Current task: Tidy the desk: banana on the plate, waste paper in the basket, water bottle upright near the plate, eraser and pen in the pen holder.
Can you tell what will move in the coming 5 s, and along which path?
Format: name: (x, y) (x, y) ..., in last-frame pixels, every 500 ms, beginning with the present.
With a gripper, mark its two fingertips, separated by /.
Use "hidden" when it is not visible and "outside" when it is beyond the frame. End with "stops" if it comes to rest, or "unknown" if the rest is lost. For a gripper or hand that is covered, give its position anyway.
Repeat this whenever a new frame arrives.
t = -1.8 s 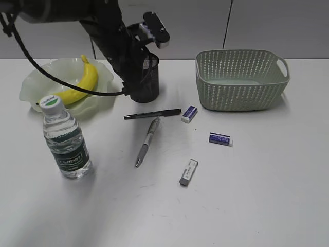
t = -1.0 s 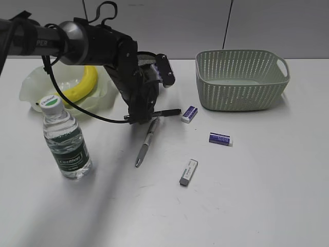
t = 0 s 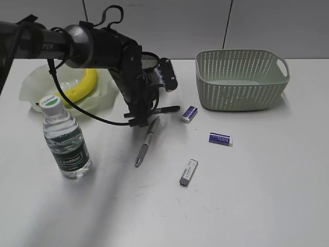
black marker pen: (152, 112) (164, 74) (166, 38) (141, 8) (126, 4) (141, 11) (139, 32) (143, 54) (145, 71) stops
robot's left gripper: (146, 111)/(146, 113) (150, 86)/(151, 88) (163, 35)/(165, 37) (141, 15)/(143, 15) (128, 12)/(130, 12) (140, 17)/(143, 17) (139, 38)/(142, 38) (140, 53)/(145, 53) (134, 43)/(152, 44) (144, 13)/(164, 21) (49, 9)/(67, 16)

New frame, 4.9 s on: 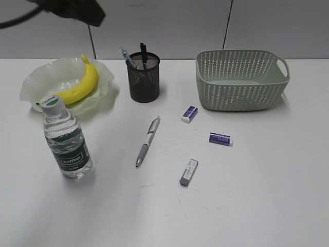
silver pen with grey grip: (148, 142) (148, 142) (148, 142) (148, 142) (148, 142) (148, 142) (148, 141) (145, 137) (134, 104) (132, 35) (140, 31)
robot's left gripper: (83, 11)/(101, 20) outside outside stops
robot's right gripper: outside outside outside outside (209, 72)/(226, 68) (140, 100)/(156, 98) (136, 124)/(154, 123) (143, 141)/(148, 140) (130, 103)/(135, 102) (123, 20)/(128, 19) (136, 21)/(140, 20)

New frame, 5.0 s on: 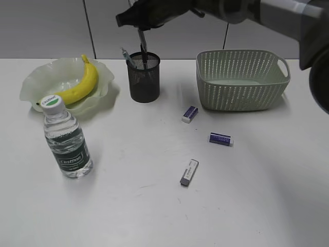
silver pen with grey grip: (140, 31) (142, 54) (142, 68) (143, 69) (143, 70) (143, 70) (143, 70) (143, 70) (143, 70) hidden hidden
robot's left gripper: outside outside outside outside outside outside outside outside outside/(11, 98) (127, 98)/(142, 103) (164, 136)/(182, 142)
robot's right gripper: (135, 23)/(140, 22) (132, 44)/(144, 41) (146, 38)/(161, 33) (175, 31)/(193, 24) (239, 48)/(259, 40) outside outside stops

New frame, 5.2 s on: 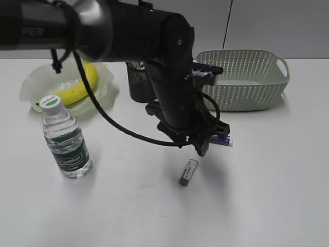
grey and white eraser: (189, 172) (189, 172) (188, 172) (195, 133) (171, 55) (144, 19) (146, 30) (144, 62) (145, 79) (145, 83) (145, 83)
robot's left gripper: (183, 144)/(202, 151) (183, 162)/(201, 171) (184, 169)/(200, 177) (198, 144)/(204, 148) (172, 36)/(180, 38) (138, 9)/(145, 8) (147, 27)/(152, 26) (150, 51)/(155, 51) (145, 50)/(156, 50) (133, 5)/(146, 4) outside

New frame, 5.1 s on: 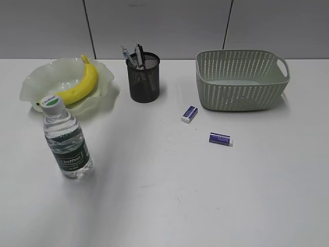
blue-sleeved eraser: (221, 139) (221, 139) (221, 139) (221, 139) (221, 139) (221, 139) (221, 139) (221, 139) (219, 137) (204, 115) (187, 92)
robot's right gripper: outside outside outside (311, 82)/outside (240, 105)/(249, 89) (222, 138)/(227, 125) (220, 136)/(225, 124) (217, 142)/(221, 131) (211, 142)/(215, 132) (209, 136)/(212, 130) (172, 83)/(177, 78)

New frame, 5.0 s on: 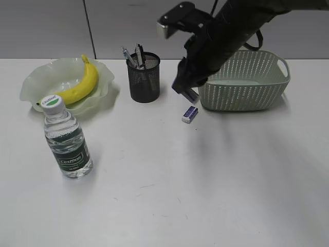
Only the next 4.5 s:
blue-sleeved eraser: (189, 94) (160, 62) (143, 53) (143, 60) (141, 79) stops
robot's right gripper: (177, 89)/(182, 84) (154, 33)/(161, 30) (140, 42)/(147, 38) (140, 48)/(148, 44) (131, 44)/(146, 36) (134, 24)/(150, 15) (206, 83)/(223, 73) (272, 90)/(294, 76) outside outside

